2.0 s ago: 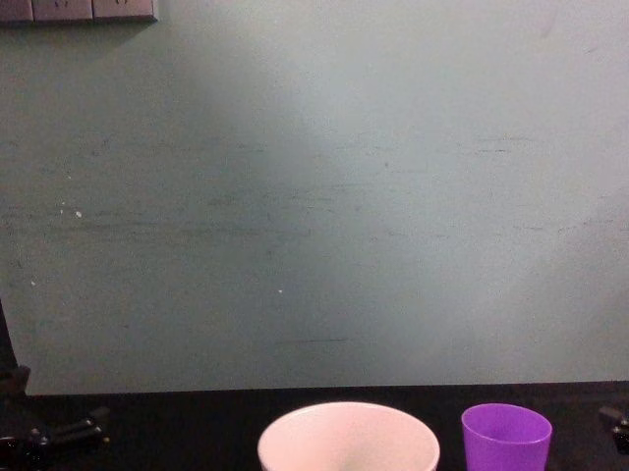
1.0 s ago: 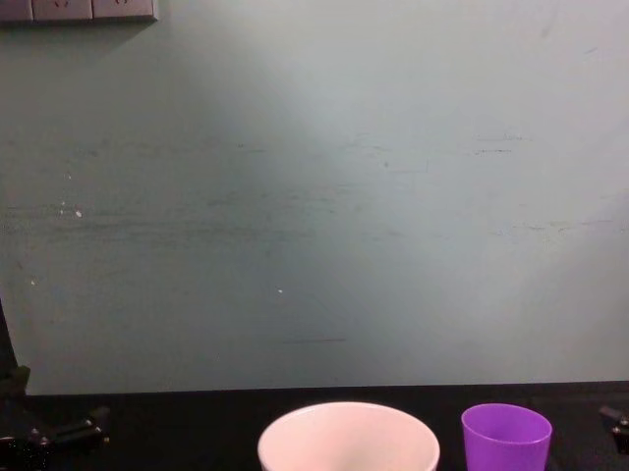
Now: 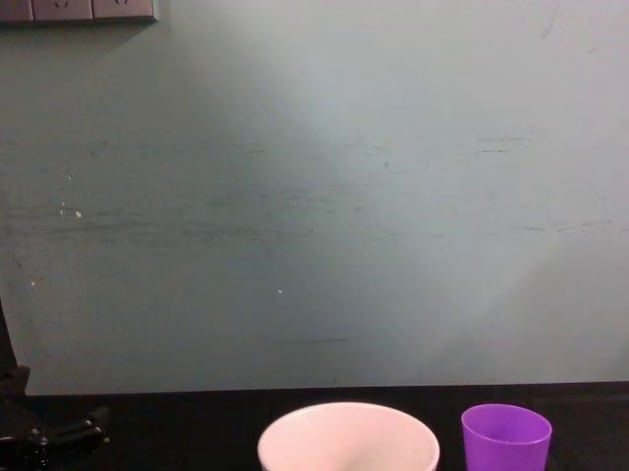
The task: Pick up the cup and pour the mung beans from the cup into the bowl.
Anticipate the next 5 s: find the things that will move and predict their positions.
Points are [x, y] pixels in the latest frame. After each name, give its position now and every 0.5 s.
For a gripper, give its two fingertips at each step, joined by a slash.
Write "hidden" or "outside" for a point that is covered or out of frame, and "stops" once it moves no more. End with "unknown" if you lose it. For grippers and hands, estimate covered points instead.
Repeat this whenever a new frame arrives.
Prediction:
purple plastic cup: [505, 462] [505, 462] [505, 462] [506, 456] [511, 423] [507, 357] stops
right gripper: outside [509, 469]/[573, 441] [462, 468]/[531, 434] [459, 459]/[518, 430] [468, 421]/[526, 398] [462, 353]/[522, 332] stops

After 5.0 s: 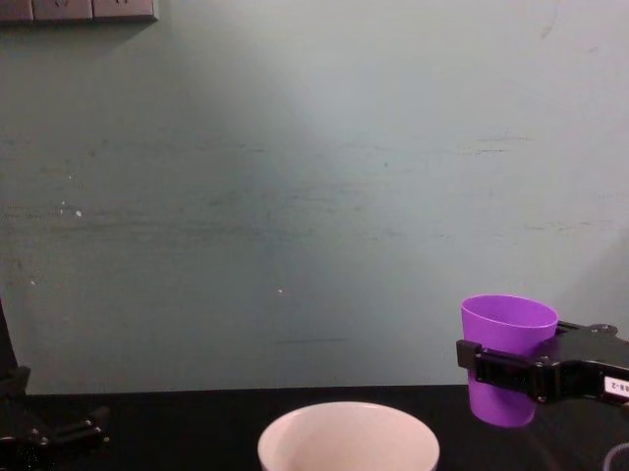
purple plastic cup: [506, 357] [506, 357] [506, 357] [506, 357] [506, 357] [464, 349] [422, 341] [397, 342] [385, 354] [376, 362] [371, 366]
right gripper: [461, 353]/[521, 332] [461, 353]/[521, 332] [461, 353]/[521, 332] [461, 353]/[521, 332] [461, 353]/[521, 332] [427, 360]/[475, 321] [392, 366]/[428, 310] [375, 378]/[397, 310] [365, 391]/[375, 318] [362, 397]/[360, 325] [363, 400]/[350, 330]

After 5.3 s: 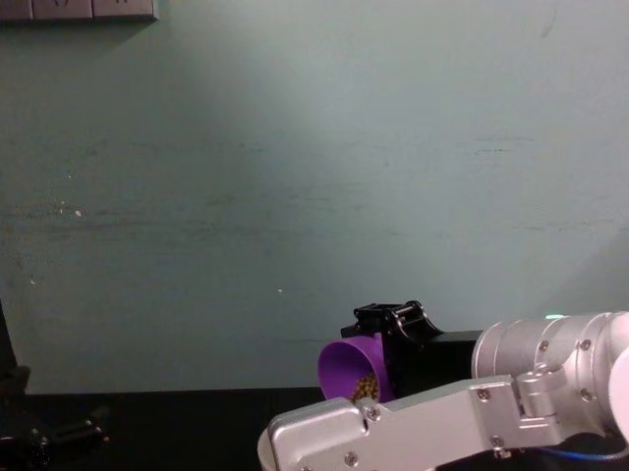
mung beans: [368, 391] [366, 399] [362, 406] [363, 406] [365, 405] [365, 405] [363, 407] [358, 414] [349, 437] hidden hidden
right gripper: [364, 402]/[344, 333] [367, 406]/[343, 338] [369, 408]/[342, 342] [369, 408]/[343, 342] [369, 408]/[343, 342] [370, 407]/[343, 341] [371, 405]/[341, 340] [373, 402]/[337, 342] [375, 398]/[333, 350] [374, 396]/[327, 355] [374, 393]/[321, 359]

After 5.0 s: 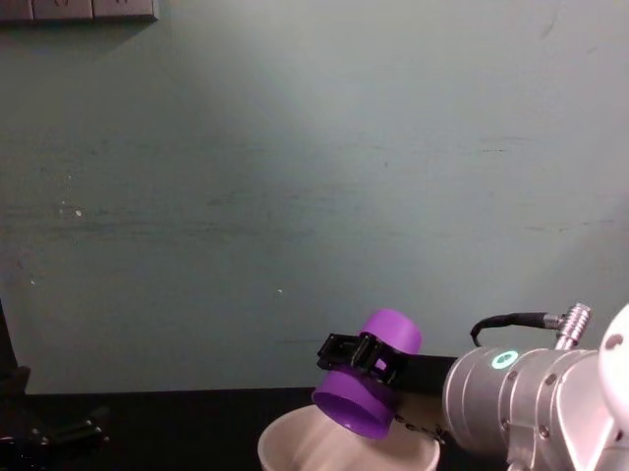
purple plastic cup: [367, 376] [370, 363] [418, 342] [470, 341] [492, 346] [501, 361] [507, 402] [510, 431] [514, 444] [514, 452] [514, 452]
right gripper: [374, 393]/[321, 359] [374, 383]/[323, 346] [402, 371]/[410, 316] [435, 361]/[479, 310] [450, 357]/[502, 314] [458, 369]/[511, 330] [465, 405]/[520, 374] [468, 431]/[526, 406] [468, 426]/[528, 397] [486, 370]/[551, 341] [537, 331]/[597, 306]

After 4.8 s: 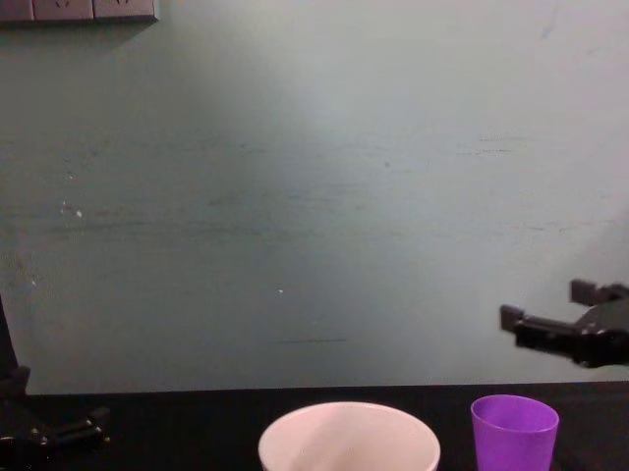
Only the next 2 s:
right gripper: [505, 318]/[575, 291] [585, 351]/[627, 328] [585, 391]/[627, 367] [586, 414]/[627, 391] [586, 415]/[627, 391]

